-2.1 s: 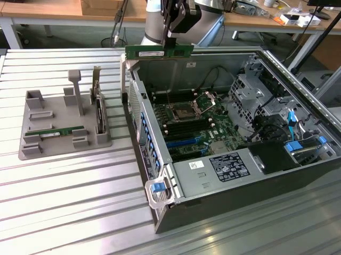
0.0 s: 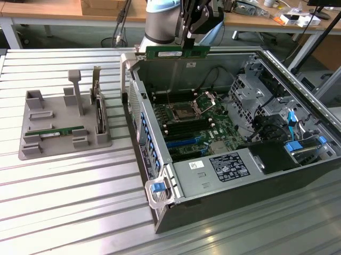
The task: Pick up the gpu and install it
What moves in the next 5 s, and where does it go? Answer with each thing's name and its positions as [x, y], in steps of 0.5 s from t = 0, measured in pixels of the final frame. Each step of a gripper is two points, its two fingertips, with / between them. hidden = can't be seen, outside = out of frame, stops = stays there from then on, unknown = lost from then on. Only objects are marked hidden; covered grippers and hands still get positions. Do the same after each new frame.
green RAM module: [177, 53] [187, 53] [196, 53] [204, 53] [211, 53] [218, 53] [224, 53] [230, 53] [231, 53] [233, 54] [235, 54]
gripper: [186, 46]/[186, 47] [195, 46]/[195, 47] [204, 46]/[204, 47] [212, 46]/[213, 47] [220, 47]/[221, 47] [225, 47]/[226, 47] [232, 47]/[232, 47] [239, 47]/[239, 47] [245, 47]/[245, 47] stops

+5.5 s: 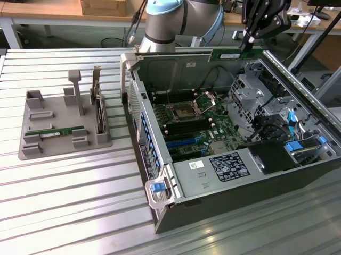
green RAM module: [236, 55] [235, 55] [235, 56] [235, 57] [235, 58] [234, 59] [233, 59] [233, 60] stops
gripper: [244, 49]/[244, 50] [243, 50]/[244, 51] [243, 51]/[243, 51] [243, 51]/[243, 52] [242, 52]/[243, 52] [241, 54]/[242, 54] [241, 54]/[242, 55] [241, 55]/[241, 55] stops

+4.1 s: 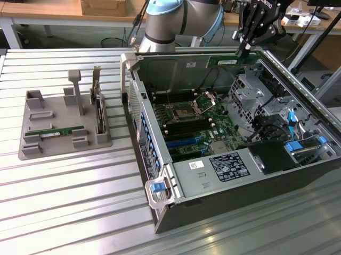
green RAM module: [232, 61] [232, 61] [232, 62] [232, 63] [231, 63] [231, 64] [231, 65] stops
gripper: [241, 55]/[241, 56] [240, 56]/[241, 57] [240, 57]/[240, 58] [240, 58]/[240, 58] [239, 58]/[240, 59] [239, 59]/[239, 59] [239, 60]/[239, 60] [238, 60]/[239, 61] stops

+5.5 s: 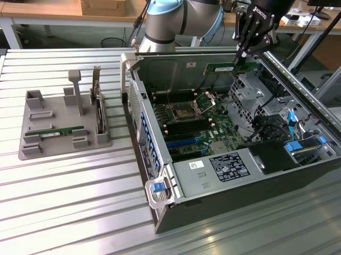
green RAM module: [229, 67] [229, 68] [229, 69] [229, 69] [228, 70] [228, 71] [228, 72] [227, 73] [227, 74] stops
gripper: [237, 63]/[238, 63] [237, 63]/[237, 64] [237, 64]/[237, 64] [237, 64]/[237, 65] [236, 65]/[237, 65] [236, 66]/[236, 66] [235, 67]/[236, 67] [235, 68]/[235, 68] [234, 69]/[235, 69] [234, 70]/[234, 71] [233, 71]/[234, 72]

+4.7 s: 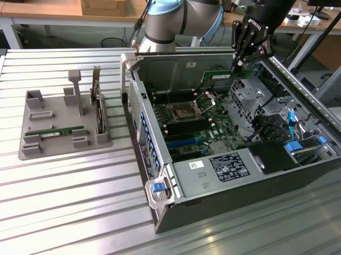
green RAM module: [226, 75] [226, 76] [225, 77] [224, 79] [224, 80] [224, 81] [223, 82] [223, 83] [223, 85] stops
gripper: [234, 71]/[234, 71] [233, 72]/[233, 72] [232, 73]/[233, 73] [232, 74]/[232, 75] [232, 75]/[232, 76] [231, 76]/[231, 77] [231, 78]/[231, 78] [230, 79]/[230, 80] [230, 80]/[230, 81] [229, 81]/[229, 82] [228, 83]/[229, 83]

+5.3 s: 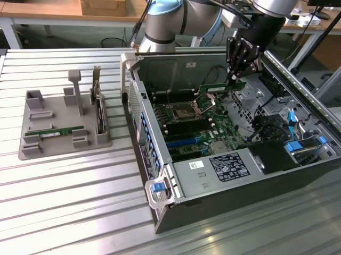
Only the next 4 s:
green RAM module: [222, 88] [221, 89] [221, 90] [220, 91] [220, 92] [220, 92] stops
gripper: [228, 84]/[229, 84] [228, 85]/[228, 85] [227, 86]/[228, 86] [227, 87]/[227, 87] [227, 88]/[227, 88] [226, 89]/[227, 89] stops

